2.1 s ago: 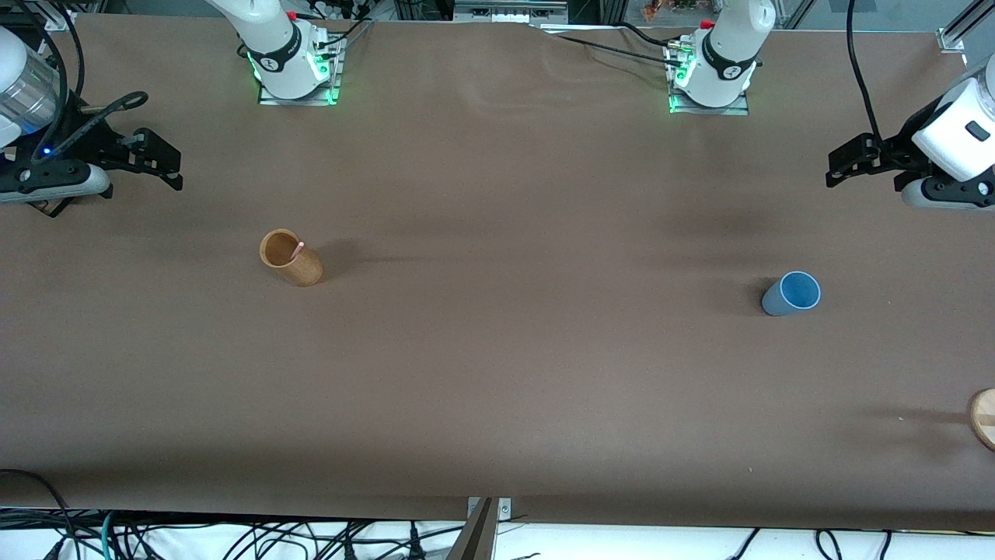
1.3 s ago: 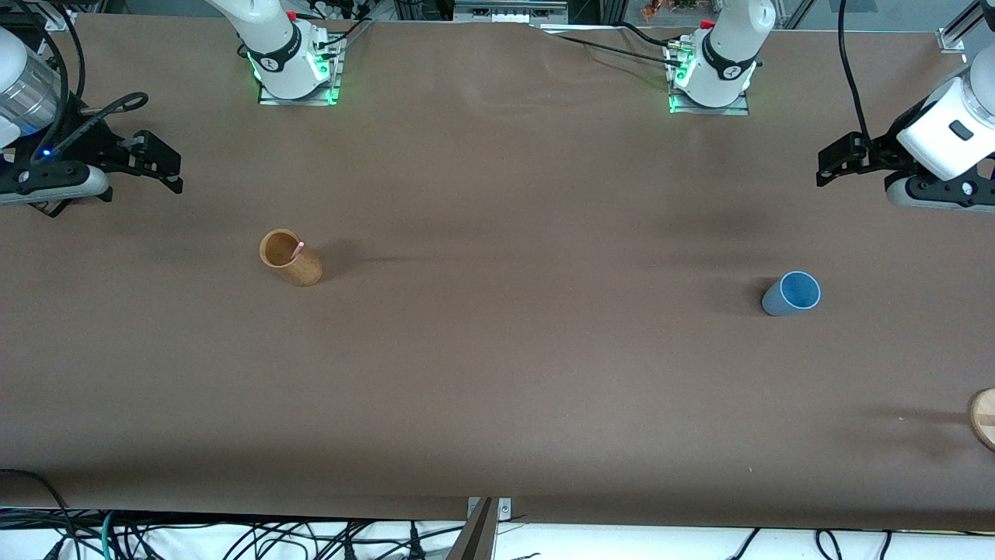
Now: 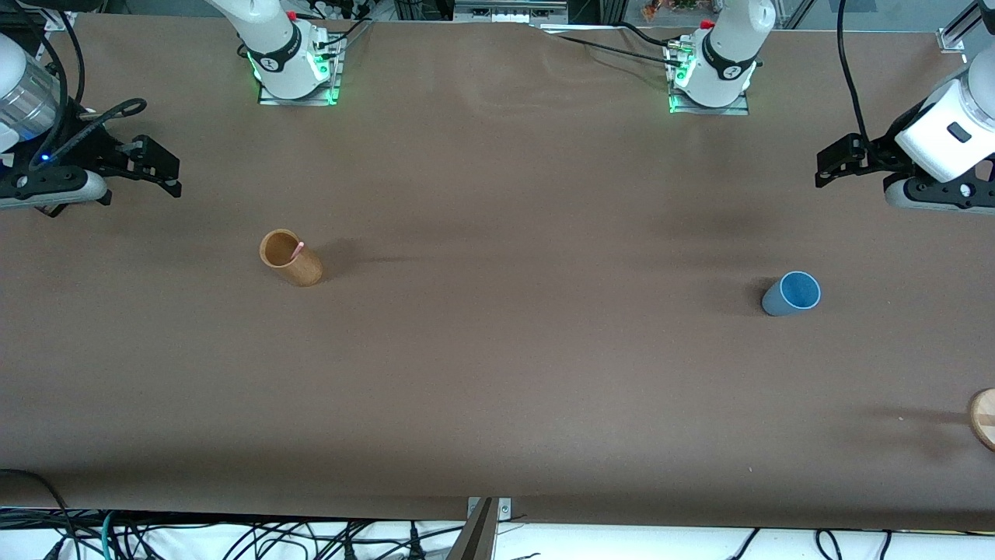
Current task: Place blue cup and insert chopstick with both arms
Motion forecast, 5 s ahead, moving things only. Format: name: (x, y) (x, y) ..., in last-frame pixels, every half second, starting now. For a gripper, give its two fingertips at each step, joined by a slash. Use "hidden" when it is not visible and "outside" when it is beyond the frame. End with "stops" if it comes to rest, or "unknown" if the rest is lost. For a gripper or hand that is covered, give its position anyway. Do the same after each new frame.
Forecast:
blue cup: (791, 294) (791, 294) (791, 294) (791, 294) (791, 294) (791, 294) (791, 294) (791, 294) (791, 294) (791, 293) (755, 285)
robot's left gripper: (820, 180)/(882, 186) (819, 180)/(882, 186) (819, 180)/(882, 186) (819, 180)/(882, 186) (821, 186)/(882, 190) (864, 225)/(916, 230) (838, 250)/(883, 256) (810, 260)/(851, 266) (798, 278)/(833, 283) (807, 284)/(812, 285) (787, 292)/(789, 292)

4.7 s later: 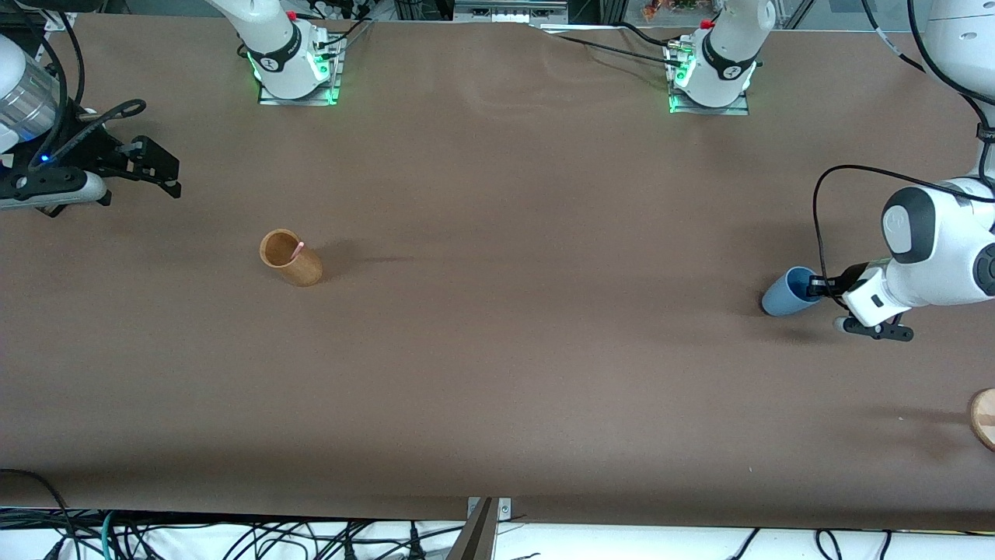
blue cup: (791, 292) (729, 279) (606, 243) (563, 239) (525, 238) (497, 236) stops
robot's left gripper: (810, 292)/(812, 292) (750, 279)/(752, 280) (625, 240)/(628, 240) (520, 226)/(523, 226) (509, 232)/(517, 230) (509, 241)/(548, 230) (621, 270)/(668, 261) (688, 278)/(741, 284) (738, 252)/(797, 262) (762, 229)/(826, 236) (770, 216)/(831, 220)
robot's right gripper: (112, 200)/(176, 193) (113, 201)/(176, 194) (105, 206)/(168, 200) (93, 204)/(157, 200) (87, 187)/(151, 177) (128, 210)/(187, 198) (178, 236)/(234, 219) (219, 245)/(270, 227) (259, 257)/(305, 239) (268, 259)/(310, 242) (276, 261)/(306, 249)

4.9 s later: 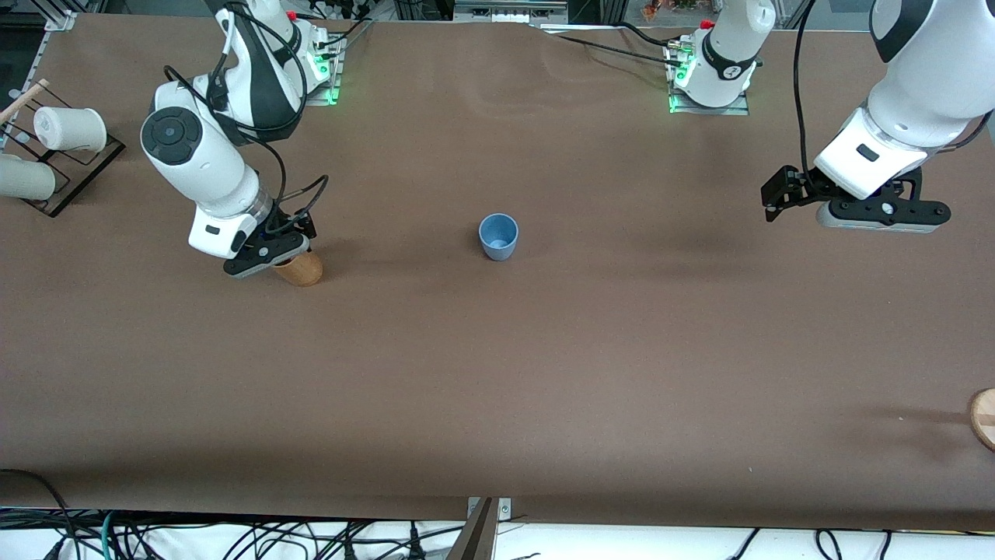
pink chopstick: hidden hidden hidden (284, 244) (290, 226) (376, 225) (479, 228) (491, 236) (493, 241) hidden hidden
brown wooden cup: (291, 257) (291, 257) (305, 249) (314, 244) stops
robot's right gripper: (276, 261)/(306, 248) (285, 259)/(304, 251) (293, 257)/(298, 255) (274, 250)/(279, 247) (264, 224)/(270, 221) (367, 233)/(372, 231) (471, 229)/(476, 227) (483, 238)/(489, 237) (483, 244)/(489, 242) (478, 243)/(511, 238) (381, 227)/(439, 220)

